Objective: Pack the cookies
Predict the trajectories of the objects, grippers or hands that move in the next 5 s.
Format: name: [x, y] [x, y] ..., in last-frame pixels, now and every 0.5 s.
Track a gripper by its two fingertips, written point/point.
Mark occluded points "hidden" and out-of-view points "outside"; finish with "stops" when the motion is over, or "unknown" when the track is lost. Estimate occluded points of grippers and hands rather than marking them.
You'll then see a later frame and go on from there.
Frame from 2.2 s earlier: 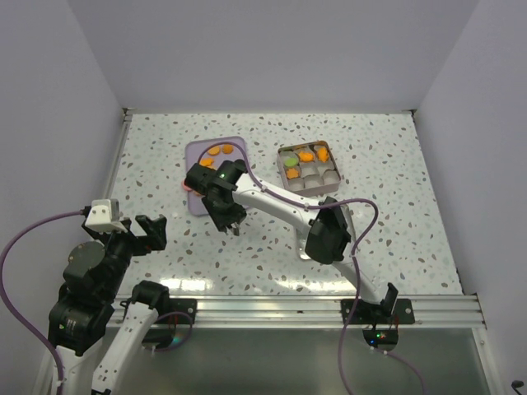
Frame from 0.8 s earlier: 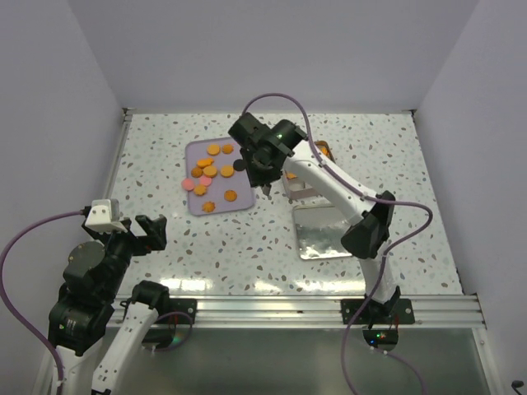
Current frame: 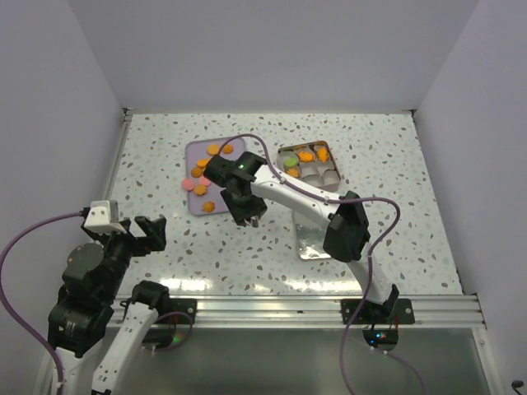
metal tongs: [243, 206] [238, 208] [240, 214] [239, 208] [249, 189] [284, 176] [310, 175] [315, 174] [314, 169] [289, 160] [250, 178]
robot's right gripper: [246, 223]/[257, 218] [240, 224]/[251, 218] [245, 228]/[253, 223] [247, 227]/[254, 223] [249, 204]/[256, 201] [291, 178]/[300, 176] [312, 196]/[321, 195] [316, 188]/[325, 187] [313, 186]/[325, 184] [287, 171]/[299, 168] [245, 198]/[257, 195]

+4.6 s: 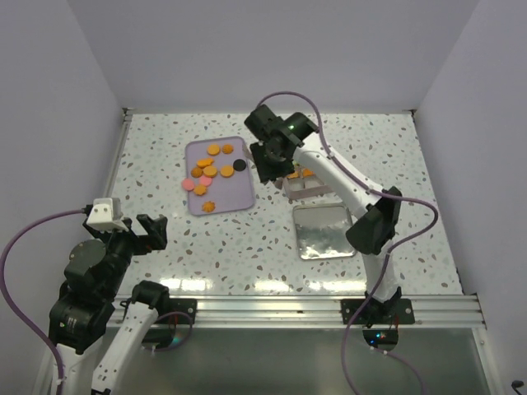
metal tongs: [263, 167] [245, 182] [241, 192] [240, 192] [240, 193] [245, 177] [278, 165] [280, 169] [253, 180] [247, 183] [247, 183]
robot's right gripper: [266, 181]/[279, 178] [245, 200]/[256, 196] [241, 207]/[252, 203] [239, 208]/[249, 204] [241, 206]/[249, 203] [243, 194]/[251, 191] [283, 169]/[290, 168] [284, 185]/[294, 184] [254, 197]/[265, 194] [250, 200]/[260, 197] [247, 199]/[257, 196]

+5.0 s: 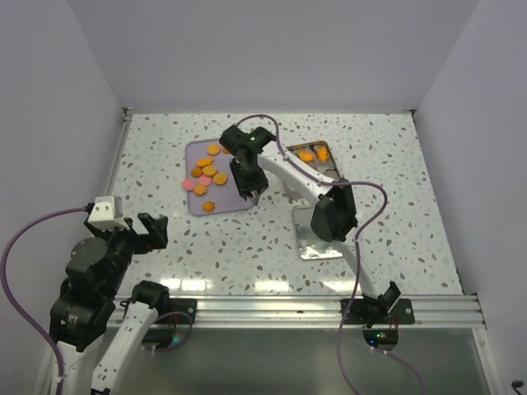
metal tongs: [247, 183] [248, 186] [247, 189] [245, 184] [252, 158] [308, 160] [328, 178] [330, 172] [331, 168] [330, 166] [298, 157]
robot's right gripper: [247, 198]/[257, 196] [247, 199]/[257, 196] [248, 200]/[256, 198] [245, 196]/[252, 194] [252, 173]/[260, 171] [310, 179]/[319, 178] [326, 198]/[335, 197] [328, 191]/[336, 190] [328, 183]/[337, 183] [325, 182]/[338, 181] [303, 171]/[317, 169]

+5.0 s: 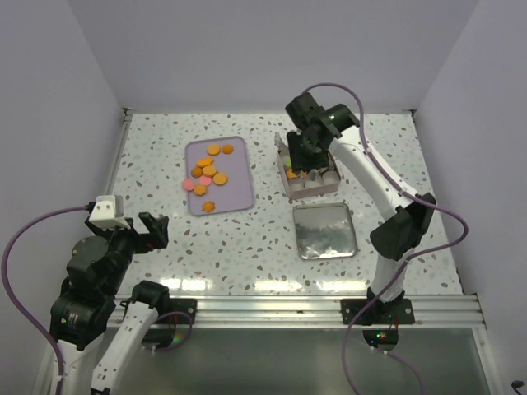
metal tongs: [296, 156] [231, 200] [228, 195] [231, 193] [233, 193] [248, 193] [276, 193] [303, 193] [306, 196] [293, 179] [235, 190]
robot's right gripper: [297, 173]/[311, 171] [238, 214]/[251, 209] [234, 212]/[246, 205] [234, 210]/[246, 203] [236, 208]/[246, 202] [238, 206]/[246, 202] [261, 178]/[269, 175] [304, 200]/[314, 198] [309, 212]/[321, 209] [297, 197]/[310, 194] [236, 206]/[248, 201]

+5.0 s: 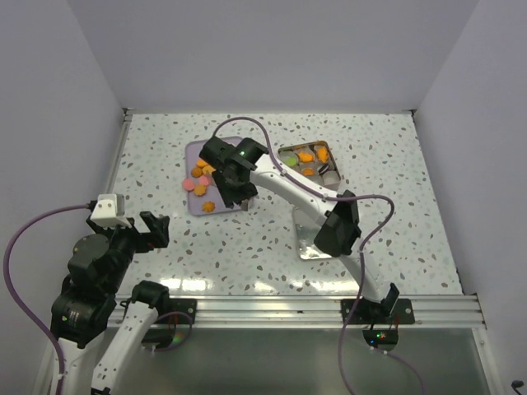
metal tongs: [230, 191] [228, 192] [227, 193] [222, 198] [225, 200] [236, 183] [253, 171] [302, 184] [323, 192] [320, 191] [316, 175]
robot's left gripper: [133, 218]/[167, 216] [134, 217]/[168, 215] [135, 217]/[168, 215] [135, 217]/[169, 215] [135, 217]/[169, 215] [135, 217]/[169, 215] [135, 217]/[169, 215] [147, 205]/[179, 202] [160, 188]/[189, 181] [164, 175]/[190, 166] [168, 170]/[192, 162]
robot's right gripper: [233, 206]/[245, 201] [226, 209]/[239, 204] [227, 205]/[239, 201] [225, 212]/[236, 207] [229, 214]/[237, 210] [238, 208]/[245, 204] [250, 179]/[258, 176] [311, 190]/[320, 188] [323, 206]/[332, 204] [320, 205]/[333, 202] [316, 189]/[329, 187]

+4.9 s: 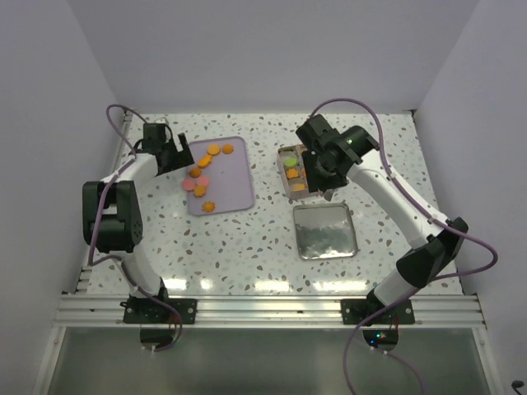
lilac tray: [219, 175] [219, 175] [219, 175] [219, 175] [227, 176] [253, 179] stops
round orange biscuit: [213, 150] [213, 150] [213, 150] [213, 150] [221, 150] [244, 153] stops
orange swirl cookie: [227, 149] [227, 149] [227, 149] [227, 149] [235, 149] [258, 152] stops
orange fish-shaped cookie: [204, 161] hidden hidden [205, 160] [213, 160] [236, 164] hidden [237, 165] [237, 165] hidden [237, 165]
orange swirl cookie: [195, 172] [198, 173] [201, 173] [201, 173] [209, 174] [234, 177] [235, 176] hidden hidden hidden [235, 176]
round pink cookie: [188, 184] [188, 184] [188, 184] [188, 184] [196, 185] [222, 189] stops
round pink cookie: [203, 182] [203, 182] [204, 183] [204, 183] [213, 183] [238, 187] [240, 187] hidden hidden hidden [237, 187]
orange scalloped cookie: [199, 191] [199, 191] [199, 191] [199, 191] [206, 192] [234, 196] [236, 196] hidden hidden hidden hidden
orange flower cookie: [208, 207] [208, 207] [208, 207] [208, 207] [216, 207] [243, 211] [245, 211] hidden hidden hidden [245, 210]
metal tongs: [318, 178] [306, 158] [301, 162] [289, 171] [286, 167] [283, 172] [257, 210] [251, 212] [245, 210] [263, 198] [328, 161]
robot's left gripper: [167, 170]/[191, 162] [194, 174]/[217, 167] [193, 166]/[216, 159] [178, 173]/[201, 166] [195, 173]/[217, 167] [215, 177]/[237, 171] [169, 159]/[194, 149] [157, 182]/[185, 173] [159, 194]/[186, 186] [159, 194]/[187, 186] [163, 195]/[190, 187]
robot's right gripper: [316, 190]/[329, 187] [307, 177]/[320, 175] [303, 180]/[315, 179] [291, 189]/[302, 187] [289, 185]/[301, 183] [285, 188]/[296, 186] [259, 231]/[269, 226] [254, 230]/[264, 225] [247, 226]/[255, 221] [253, 217]/[258, 214] [332, 176]/[338, 176]

